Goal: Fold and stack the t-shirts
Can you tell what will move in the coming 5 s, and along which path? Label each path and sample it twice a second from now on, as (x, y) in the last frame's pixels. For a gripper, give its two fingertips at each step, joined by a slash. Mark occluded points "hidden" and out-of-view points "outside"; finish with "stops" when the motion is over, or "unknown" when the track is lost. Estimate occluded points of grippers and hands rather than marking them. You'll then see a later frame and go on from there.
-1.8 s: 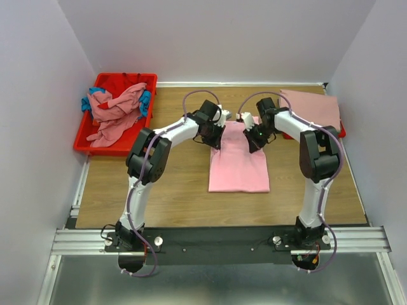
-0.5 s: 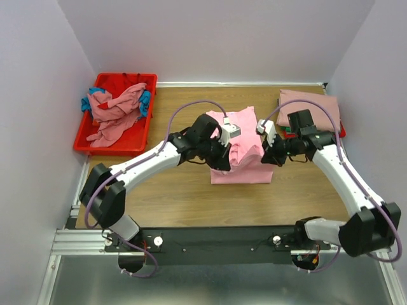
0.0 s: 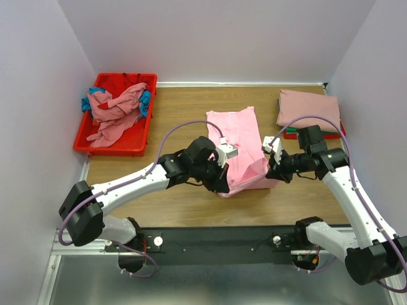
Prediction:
light pink t-shirt: (240, 152) (240, 152) (240, 152) (240, 154) (239, 157) (237, 160) (236, 164) (236, 166) stops
robot's left gripper: (229, 191)/(229, 191) (230, 182)/(230, 182) (227, 180)/(227, 180) (225, 197)/(225, 197) (227, 197)/(227, 197) (218, 210)/(218, 210) (223, 215)/(223, 215) (220, 221)/(220, 221) stops
robot's right gripper: (267, 176)/(267, 176) (265, 177)/(265, 177) (264, 174)/(264, 174) (261, 192)/(261, 192) (264, 191)/(264, 191) (253, 195)/(253, 195) (253, 202)/(253, 202) (254, 208)/(254, 208) (251, 208)/(251, 208) (262, 213)/(262, 213) (261, 222)/(261, 222)

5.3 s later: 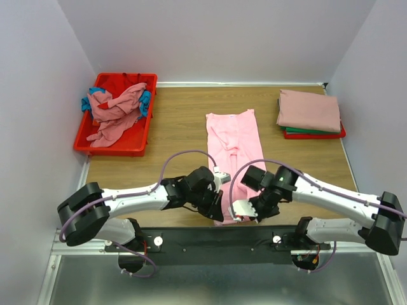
light pink t-shirt: (236, 168) (236, 175) (235, 179) (235, 182) (237, 188) (237, 191) (236, 182) (231, 151) (228, 140) stops
robot's left gripper: (224, 220)/(224, 220) (226, 229)/(226, 229) (217, 238)/(217, 238) (221, 235)/(224, 238) (206, 183)/(218, 186) (197, 144)/(206, 143) (209, 137)/(209, 137) (202, 104)/(202, 104) (185, 97)/(192, 96) (196, 129)/(210, 142) (209, 159)/(220, 178)
robot's right gripper: (263, 216)/(263, 216) (256, 223)/(256, 223) (258, 225)/(258, 225) (261, 232)/(253, 221) (262, 178)/(268, 162) (255, 145)/(264, 142) (253, 137)/(253, 137) (250, 108)/(250, 108) (251, 110)/(263, 104) (259, 184)/(258, 165) (261, 190)/(261, 169)

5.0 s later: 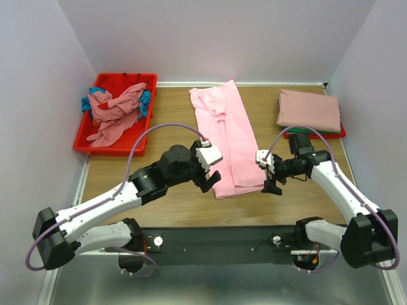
robot's left gripper: (209, 159)/(221, 178) (211, 165)/(220, 185) (192, 151)/(207, 172) (209, 168)/(214, 186) (221, 181)/(222, 197) (226, 189)/(226, 204) (224, 187)/(224, 196) (223, 190)/(223, 190) stops
robot's right gripper: (261, 190)/(261, 169) (261, 192)/(260, 171) (261, 191)/(259, 171) (259, 190)/(257, 169) (261, 191)/(259, 170) (264, 189)/(263, 169) (264, 189)/(263, 168) (261, 195)/(257, 177) (256, 194)/(252, 179) (253, 186)/(252, 180) (255, 185)/(255, 185)

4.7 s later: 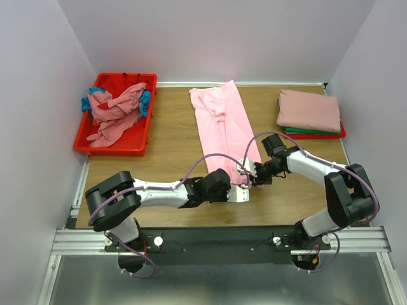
light pink t-shirt: (228, 140) (228, 136) (227, 127) (226, 122) (225, 120) (225, 118) (224, 117) stops
robot's left gripper: (224, 190)/(224, 190) (222, 181)/(222, 181) (217, 154)/(217, 154) (211, 122)/(211, 122) (209, 118)/(209, 118) (208, 117)/(208, 117) (206, 117)/(206, 117) (171, 82)/(185, 91) (157, 101)/(175, 108) (150, 125)/(169, 133) (146, 123)/(167, 131)
robot's right gripper: (253, 184)/(253, 183) (255, 179)/(255, 179) (249, 153)/(249, 153) (241, 120)/(241, 120) (238, 116)/(238, 116) (236, 115)/(236, 115) (235, 113)/(235, 112) (235, 103)/(245, 95) (238, 146)/(241, 129) (239, 150)/(241, 133) (240, 153)/(241, 136)

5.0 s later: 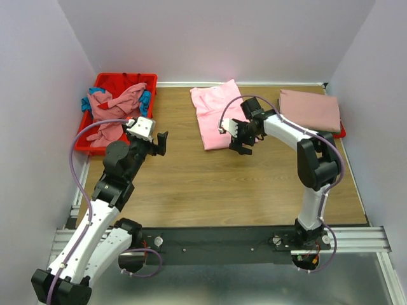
light pink t-shirt: (223, 116) (223, 116) (224, 124) (229, 145) (233, 161) (233, 161) (233, 161) (231, 160) (230, 159) (236, 162) (241, 165)
robot's left gripper: (146, 123)/(167, 131) (145, 122)/(166, 130) (151, 126)/(173, 139) (168, 128)/(186, 147) (182, 131)/(197, 152) (223, 169)/(228, 193) (223, 191)/(222, 209) (222, 195)/(222, 199) (221, 197)/(221, 198) (221, 200)/(221, 200) (220, 201)/(220, 201)
robot's right gripper: (240, 154)/(241, 137) (233, 148)/(234, 137) (234, 150)/(234, 150) (242, 184)/(242, 184) (246, 197)/(245, 189) (264, 181)/(267, 165) (265, 201)/(263, 184) (264, 199)/(261, 183) (260, 195)/(258, 185) (261, 192)/(261, 192) (264, 196)/(264, 196)

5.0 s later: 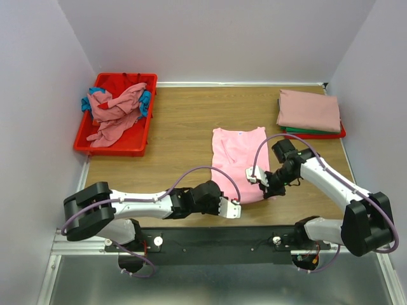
light pink t-shirt: (241, 165) (238, 165) (235, 157) (234, 142) (232, 130) (232, 146) (234, 163) (233, 165) (231, 162) (229, 159) (227, 156)
robot's left gripper: (220, 201)/(220, 201) (218, 199)/(218, 199) (213, 178)/(213, 178) (211, 146)/(211, 146) (211, 128)/(211, 128) (217, 158)/(217, 158) (223, 179)/(223, 179) (208, 157)/(208, 157) (204, 152)/(204, 152) (201, 149)/(201, 149) (198, 146)/(198, 146)
robot's right gripper: (264, 196)/(264, 196) (263, 191)/(263, 191) (257, 168)/(257, 168) (252, 140)/(252, 140) (252, 130)/(252, 130) (257, 155)/(257, 155) (265, 167)/(265, 167) (251, 145)/(251, 145) (244, 141)/(244, 141) (240, 138)/(240, 138) (238, 136)/(238, 136)

